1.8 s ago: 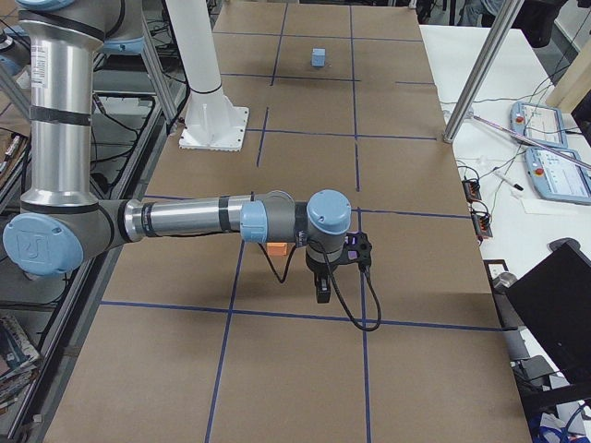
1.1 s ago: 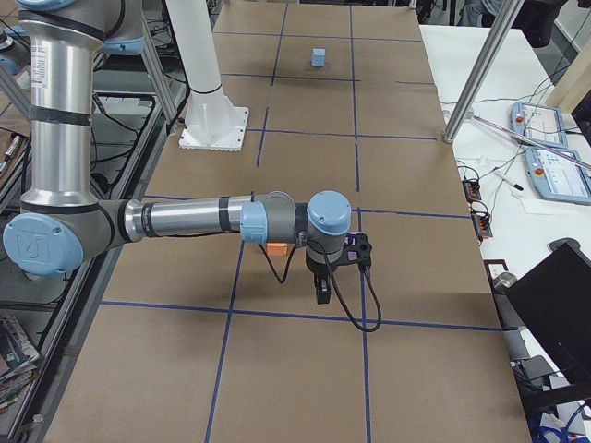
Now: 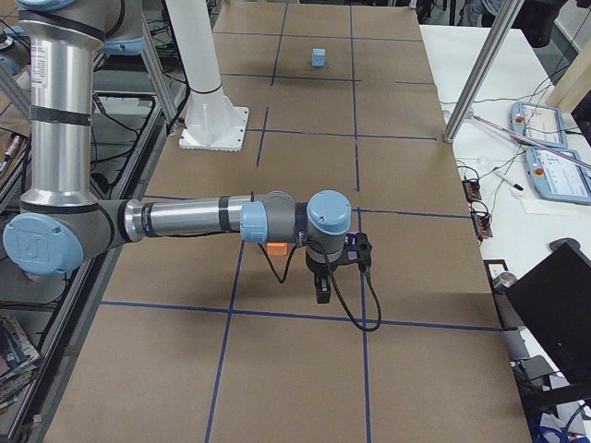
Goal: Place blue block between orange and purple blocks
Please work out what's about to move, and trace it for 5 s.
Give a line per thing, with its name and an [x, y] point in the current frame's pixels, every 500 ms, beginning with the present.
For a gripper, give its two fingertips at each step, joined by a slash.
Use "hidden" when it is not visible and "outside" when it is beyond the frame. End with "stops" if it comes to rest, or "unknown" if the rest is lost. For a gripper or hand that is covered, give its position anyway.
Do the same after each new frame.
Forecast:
light blue block: [318, 57] [318, 57] [318, 57] [318, 57] [318, 57] [318, 58] [319, 68] [318, 93] [316, 117] [317, 125] [317, 129]
robot's left gripper: outside outside/[320, 3] [326, 19]/[323, 26] [321, 46]/[319, 54] [320, 52]/[318, 61] [321, 56]/[319, 65] [326, 65]/[325, 69] [325, 92]/[324, 97] [321, 119]/[319, 126] [321, 126]/[320, 133] [321, 126]/[320, 135]
robot's right gripper: [318, 266]/[321, 298] [318, 265]/[321, 297] [318, 265]/[321, 297] [318, 265]/[321, 297] [318, 265]/[321, 297] [318, 266]/[321, 298] [317, 266]/[320, 298] [318, 265]/[321, 296] [317, 263]/[321, 294] [317, 262]/[321, 293] [319, 245]/[324, 275]

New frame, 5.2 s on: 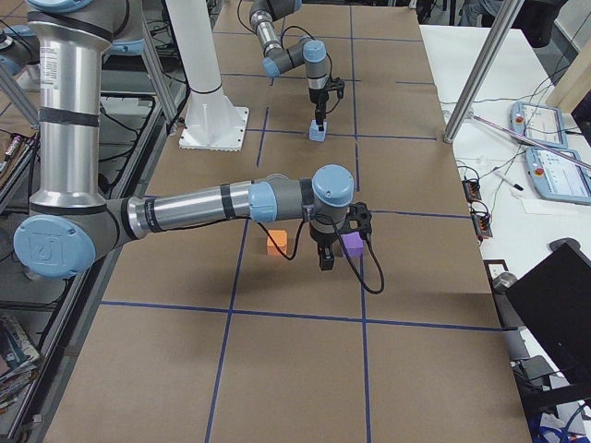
light blue block: [318, 131] [318, 131] [318, 131] [318, 131] [318, 131] [318, 131] [318, 131] [319, 131] [320, 131] [321, 148] [322, 179]
robot's left gripper: [323, 121]/[321, 132] [325, 98]/[322, 107] [324, 60]/[320, 67] [330, 24]/[324, 30] [330, 17]/[323, 23] stops
robot's right gripper: [319, 235]/[324, 265] [324, 203]/[326, 229] [332, 159]/[329, 182] [324, 122]/[318, 140] [324, 114]/[317, 129] [321, 119]/[314, 132] [318, 126]/[311, 138] [316, 129]/[310, 141] [317, 130]/[313, 138] [315, 139]/[312, 148] [315, 176]/[314, 185]

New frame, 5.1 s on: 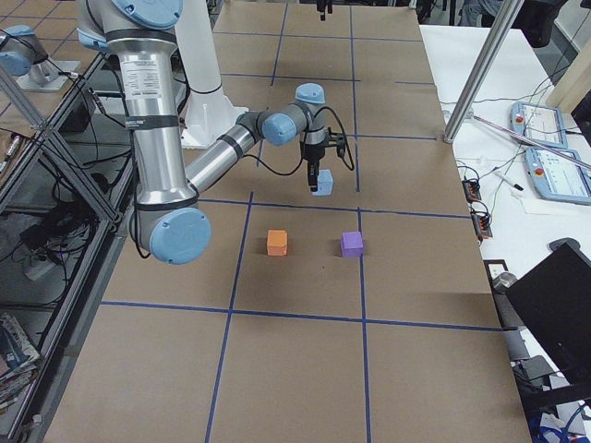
light blue block: [322, 183] [318, 212] [316, 234] [318, 240] stops
robot's right gripper: [315, 182]/[314, 191] [311, 217]/[311, 229] [308, 231]/[307, 243] [311, 238]/[309, 250] [316, 238]/[313, 250] [318, 238]/[315, 250] [317, 237]/[314, 249] [317, 237]/[313, 249] [318, 232]/[312, 252] [316, 221]/[310, 242] [322, 225]/[318, 249]

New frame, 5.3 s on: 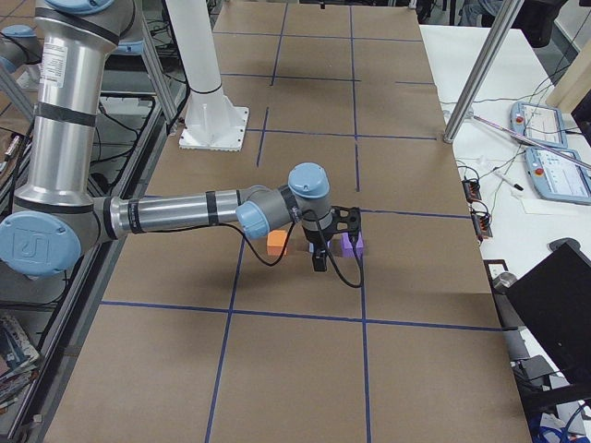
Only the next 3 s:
robot's left gripper: [330, 3]/[322, 12] outside/[321, 3] outside/[318, 1] stops
robot's right gripper: [326, 242]/[323, 269] [320, 264]/[319, 295] [313, 274]/[313, 305] [312, 270]/[312, 302] [313, 261]/[314, 292] [310, 257]/[311, 288] [310, 251]/[311, 282]

